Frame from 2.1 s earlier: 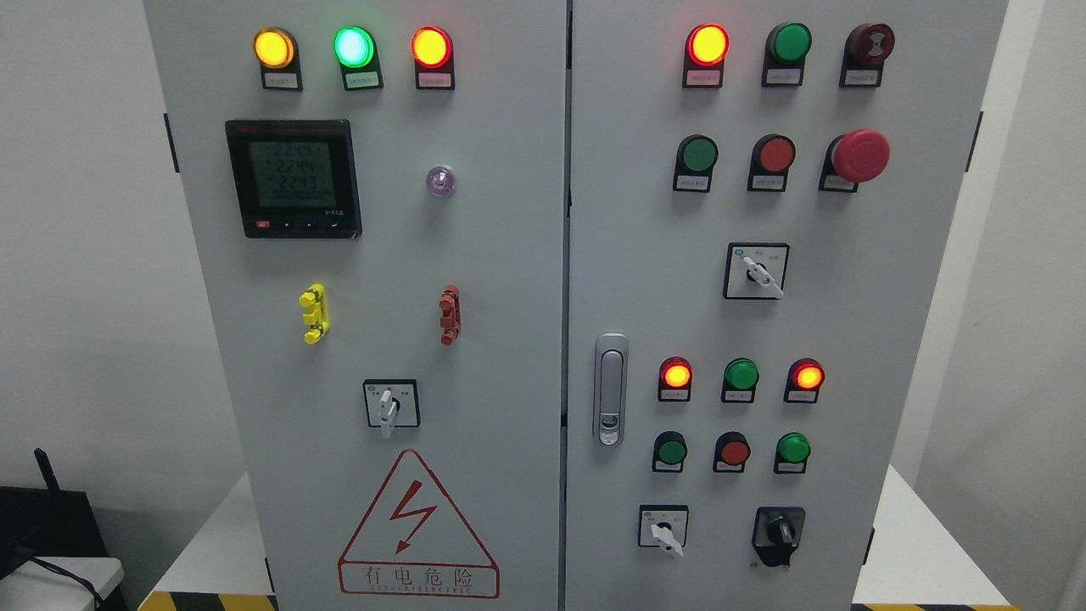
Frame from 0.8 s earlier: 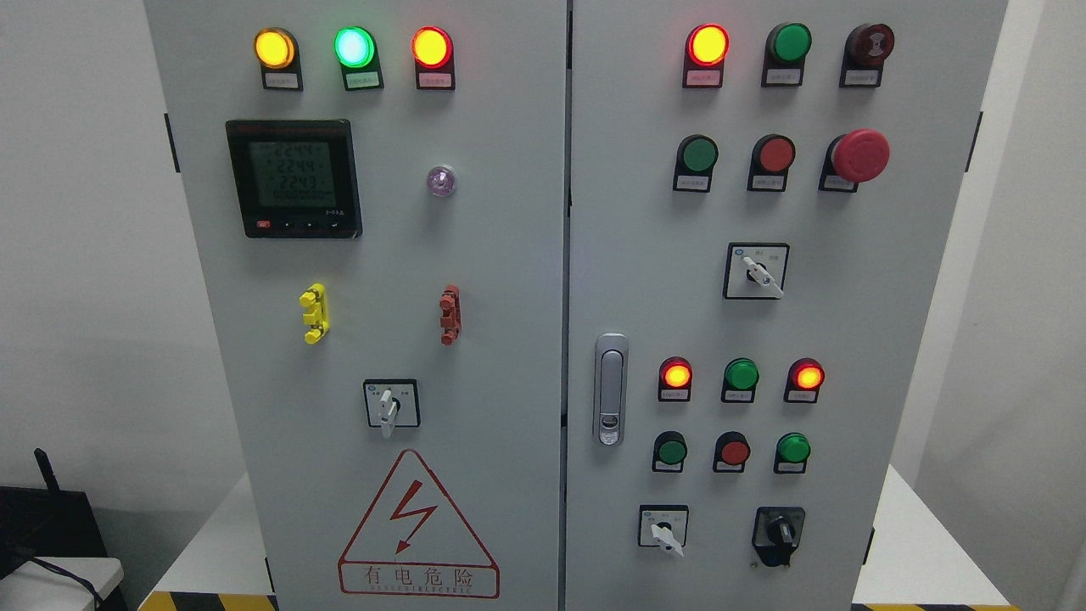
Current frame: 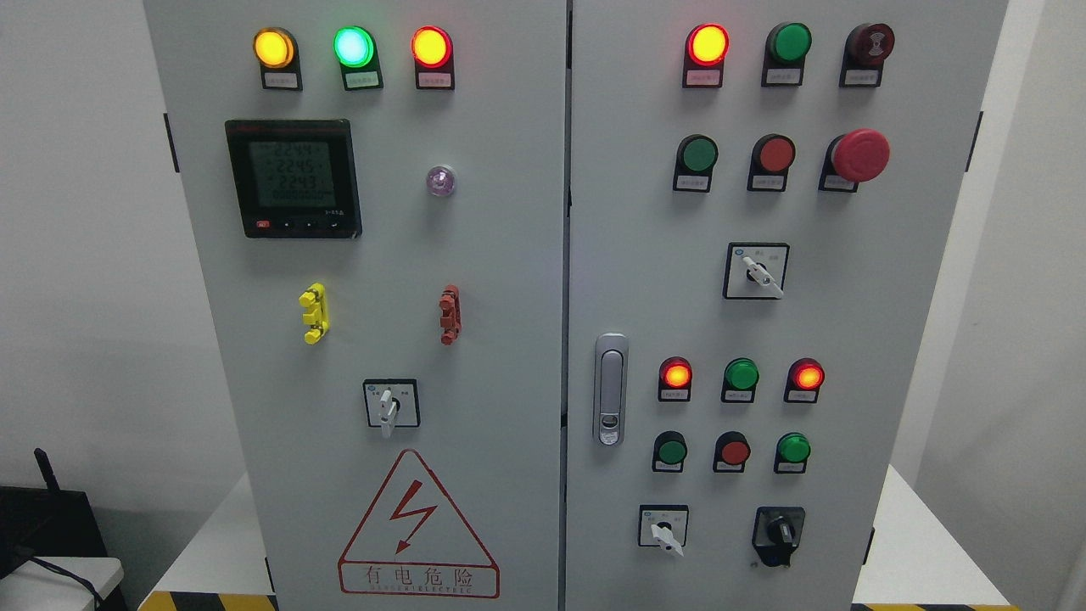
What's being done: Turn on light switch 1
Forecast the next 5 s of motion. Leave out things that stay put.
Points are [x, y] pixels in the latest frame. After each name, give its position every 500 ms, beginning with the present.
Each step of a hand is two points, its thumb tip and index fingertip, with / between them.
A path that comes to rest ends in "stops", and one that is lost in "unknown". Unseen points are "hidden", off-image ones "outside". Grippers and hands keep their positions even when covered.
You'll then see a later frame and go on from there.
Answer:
grey five-fingered robot hand: outside outside outside outside [68, 609]/[85, 596] [170, 544]/[190, 522] [277, 488]/[275, 478] [330, 475]/[319, 478] [349, 472]/[332, 485] [348, 464]/[330, 481] [362, 456]/[337, 472]

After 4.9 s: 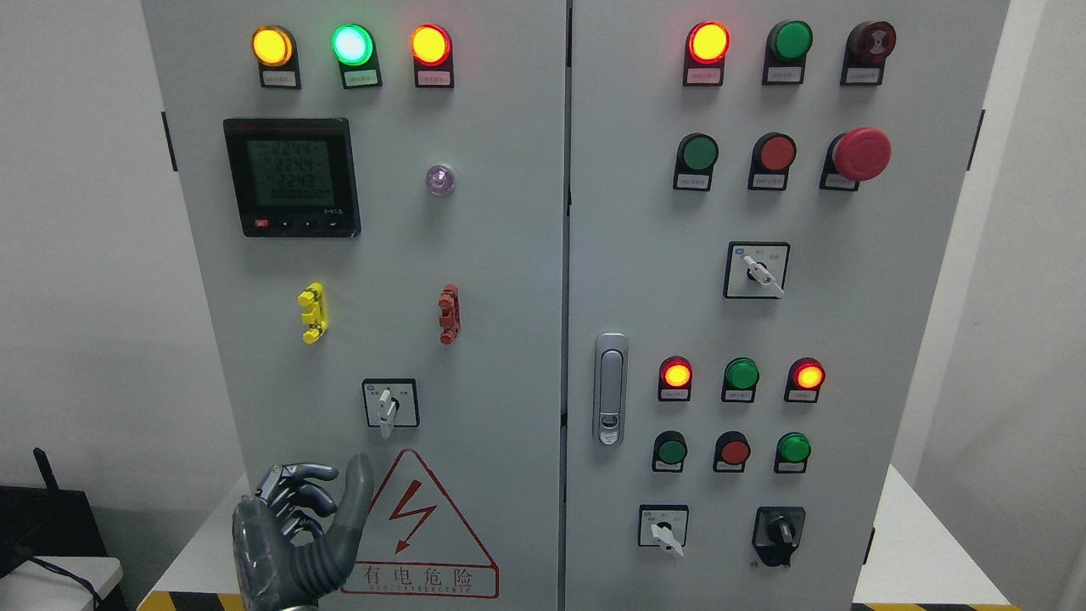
grey five-fingered robot hand: [360, 457]/[336, 474] [373, 449]/[344, 465] [387, 430]/[358, 447] [397, 414]/[368, 435] [404, 407]/[375, 428] [404, 404]/[376, 424] stops

